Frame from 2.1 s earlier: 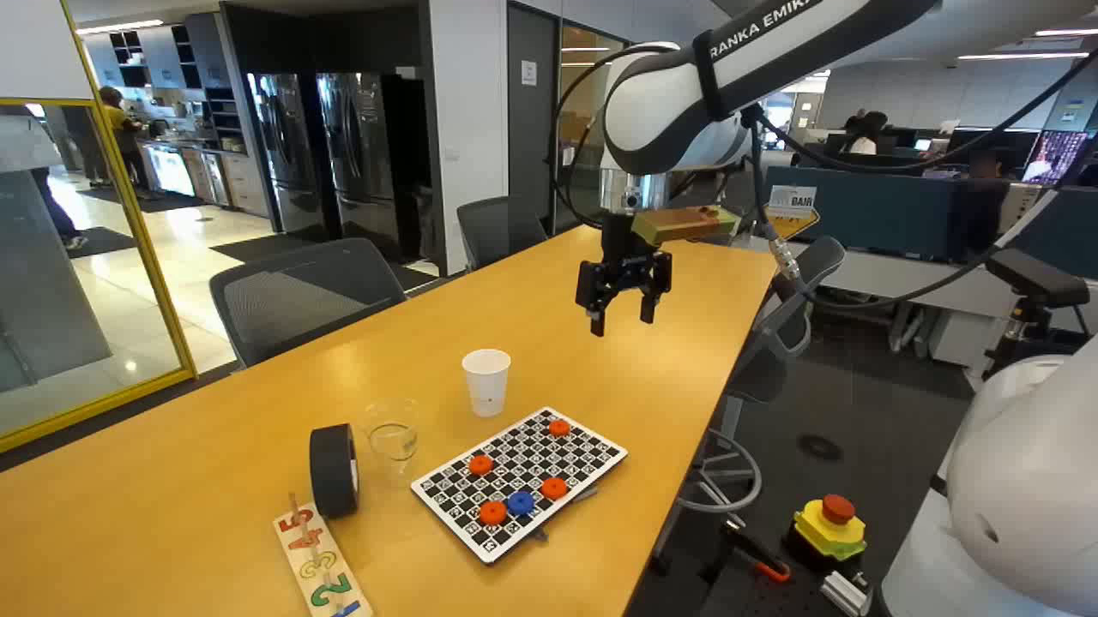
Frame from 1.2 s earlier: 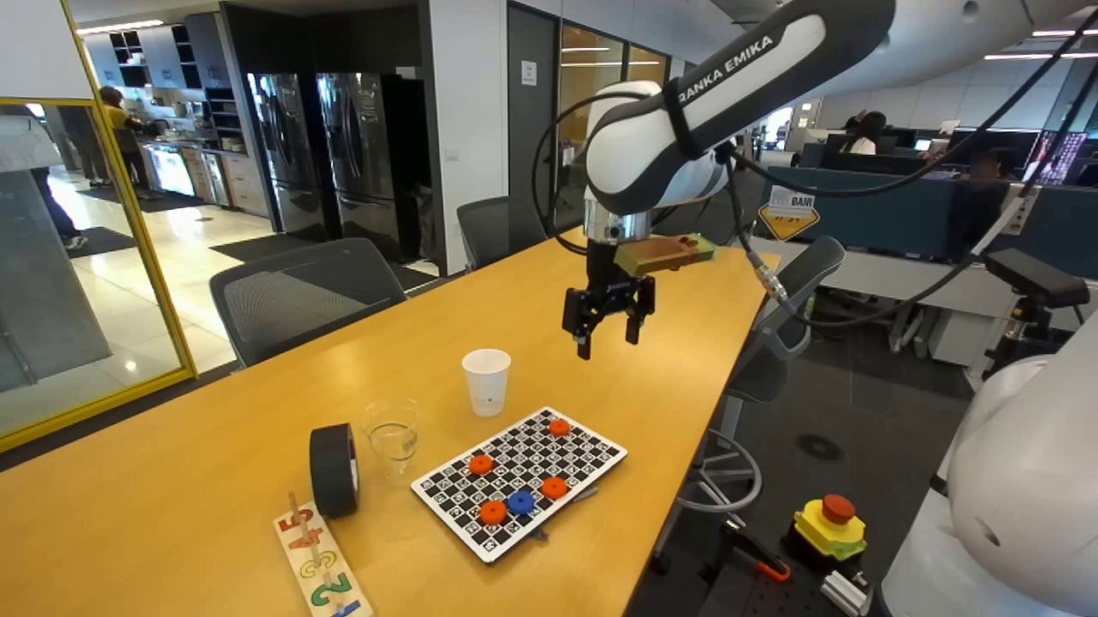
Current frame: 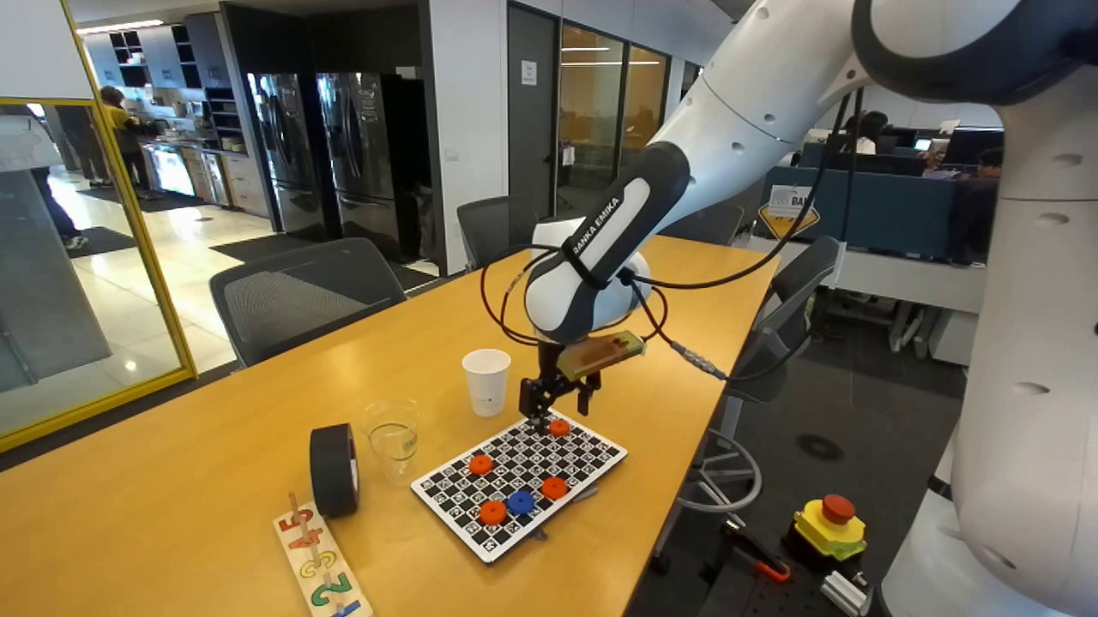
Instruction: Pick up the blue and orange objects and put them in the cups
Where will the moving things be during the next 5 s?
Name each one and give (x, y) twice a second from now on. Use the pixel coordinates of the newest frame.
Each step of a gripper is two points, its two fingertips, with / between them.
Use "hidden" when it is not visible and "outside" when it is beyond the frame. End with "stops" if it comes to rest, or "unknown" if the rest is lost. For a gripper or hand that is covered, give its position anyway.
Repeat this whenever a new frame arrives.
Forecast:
orange ring: (559, 427) (559, 427) (559, 427) (559, 425) (547, 403) (535, 381) (523, 361) (506, 357) (489, 353) hidden hidden
gripper: (581, 414)/(542, 433) (581, 412)/(542, 430) (581, 416)/(545, 435) (578, 420)/(549, 436) (568, 422)/(553, 430) (558, 404)/(542, 412) (529, 354)/(513, 363) (505, 341)/(490, 349) (497, 350)/(481, 358) (501, 342)/(468, 359) (490, 372)/(455, 397)

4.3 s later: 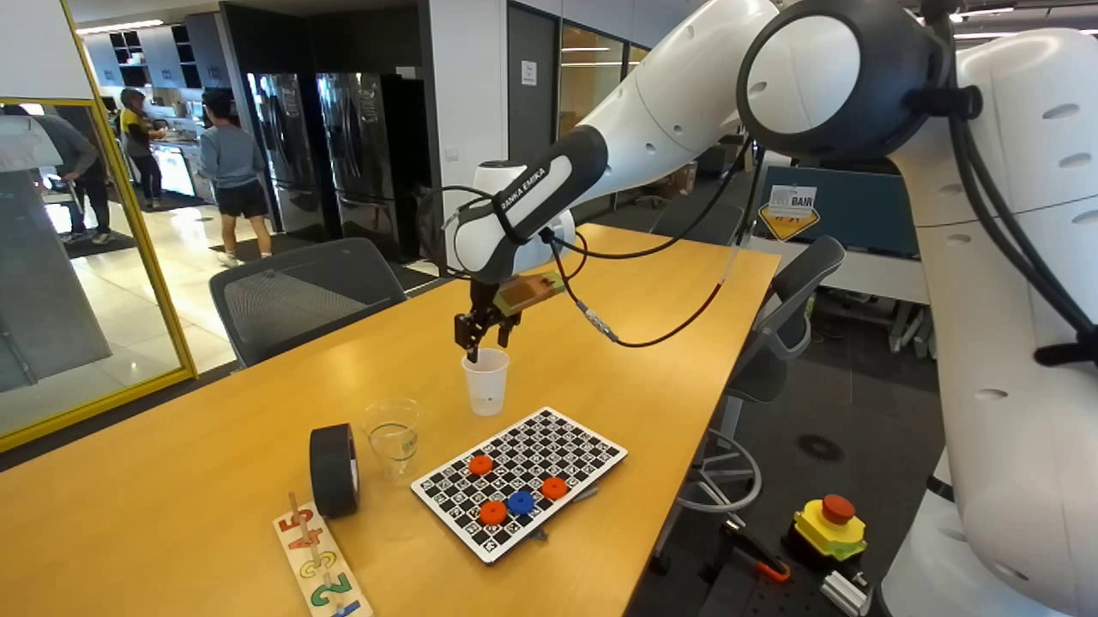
orange ring: (480, 464) (480, 464) (480, 464) (480, 464) (480, 464) (480, 464) (480, 464) (480, 464) (479, 451) (479, 372) (487, 353)
gripper: (502, 346)/(474, 360) (494, 353)/(459, 375) (492, 416)/(456, 448) (504, 444)/(470, 480) (500, 451)/(466, 484) (495, 446)/(461, 477) (495, 447)/(461, 478) (487, 456)/(469, 472) (484, 445)/(468, 458) (486, 368)/(469, 378) (494, 350)/(478, 358)

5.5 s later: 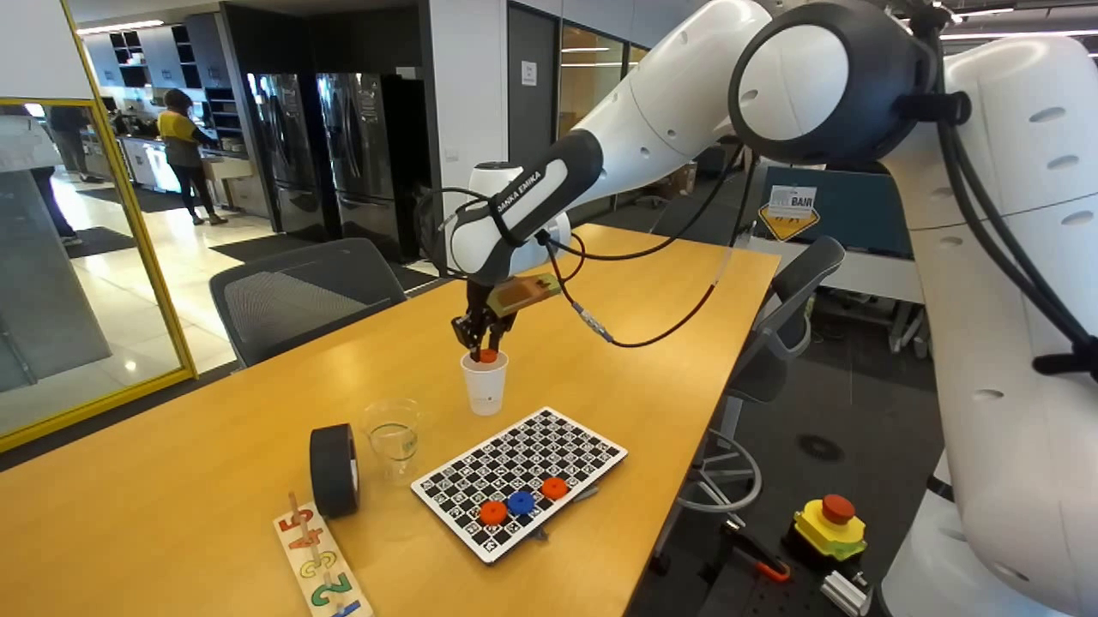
orange ring: (492, 512) (492, 512) (492, 512) (492, 512) (492, 512) (492, 512) (492, 512) (492, 512) (492, 512) (489, 482) (487, 420)
gripper: (493, 352)/(477, 359) (501, 351)/(468, 368) (495, 378)/(464, 407) (500, 428)/(484, 470) (505, 463)/(504, 510) (495, 477)/(504, 526) (494, 485)/(505, 533) (493, 488)/(505, 534) (492, 505)/(497, 527) (486, 481)/(491, 502) (480, 396)/(481, 414)

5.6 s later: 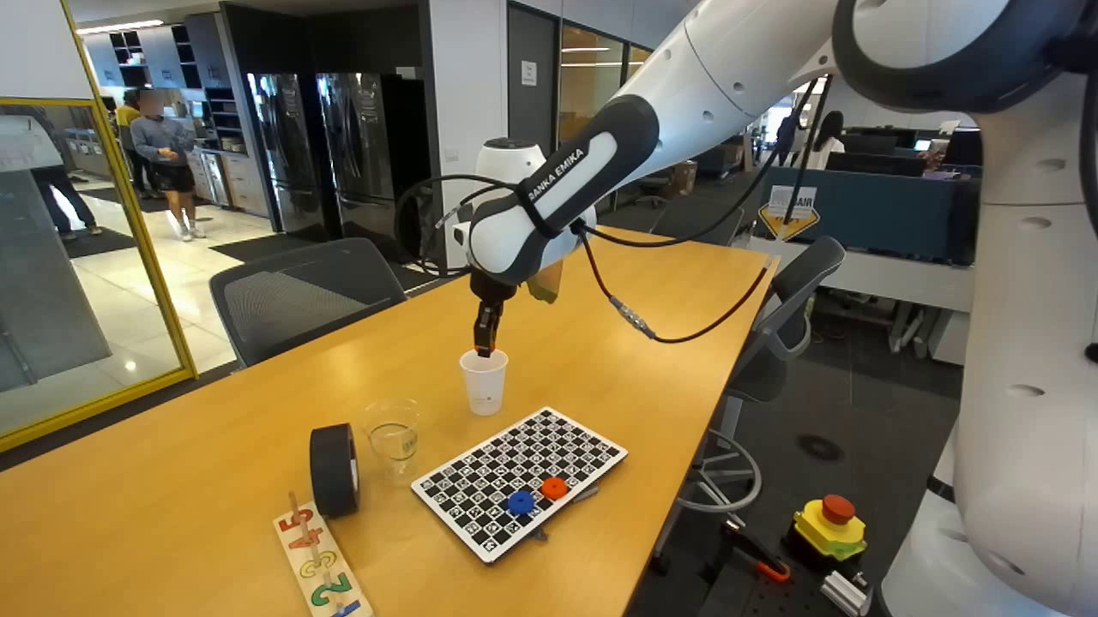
blue ring: (520, 502) (520, 502) (520, 502) (520, 502) (520, 502) (520, 502) (520, 502) (520, 502) (520, 502) (512, 488) (486, 453)
gripper: (489, 341)/(485, 355) (486, 345)/(480, 358) (488, 344)/(478, 364) (495, 350)/(477, 378) (511, 399)/(492, 434) (522, 445)/(502, 484) (528, 467)/(509, 507) (528, 481)/(510, 523) (522, 490)/(510, 517) (518, 489)/(510, 509) (480, 428)/(471, 446)

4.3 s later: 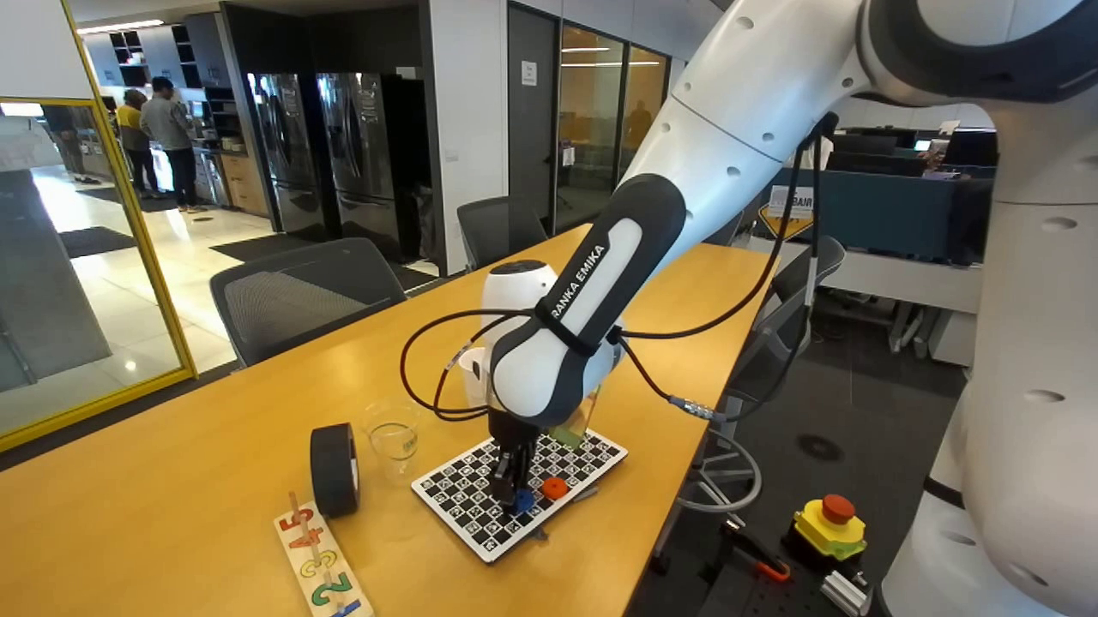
blue ring: (520, 500) (497, 462) (460, 439) (421, 417) (388, 401) (394, 430) (399, 458) (401, 473) stops
gripper: (519, 491)/(511, 511) (498, 456)/(490, 475) (440, 387)/(431, 404) (401, 385)/(391, 402) (387, 391)/(378, 407) (388, 386)/(374, 412) (399, 376)/(380, 409) (453, 383)/(436, 418) (510, 412)/(487, 449) (546, 435)/(515, 470) (564, 450)/(531, 484)

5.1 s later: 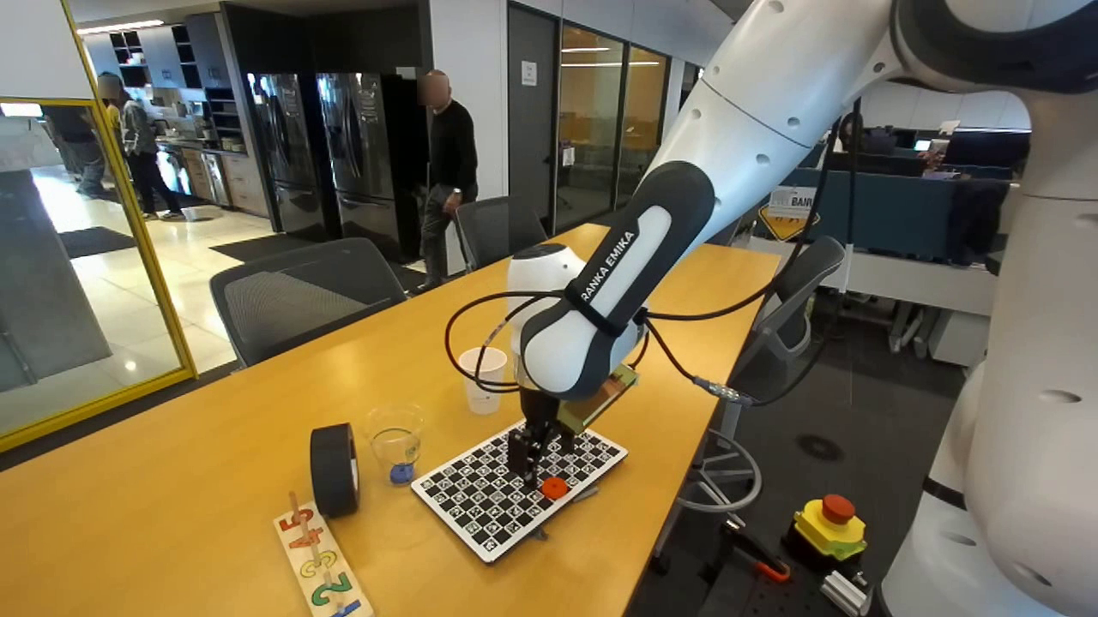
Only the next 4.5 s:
orange ring: (554, 488) (554, 488) (551, 481) (548, 472) (536, 445) (504, 368) hidden hidden hidden hidden
gripper: (566, 452)/(533, 486) (571, 463)/(537, 495) (570, 470)/(539, 498) (562, 479)/(546, 493) (543, 440)/(527, 453) (511, 361)/(494, 371) (500, 350)/(484, 358) (494, 349)/(478, 356) (502, 343)/(469, 359) (509, 337)/(475, 359)

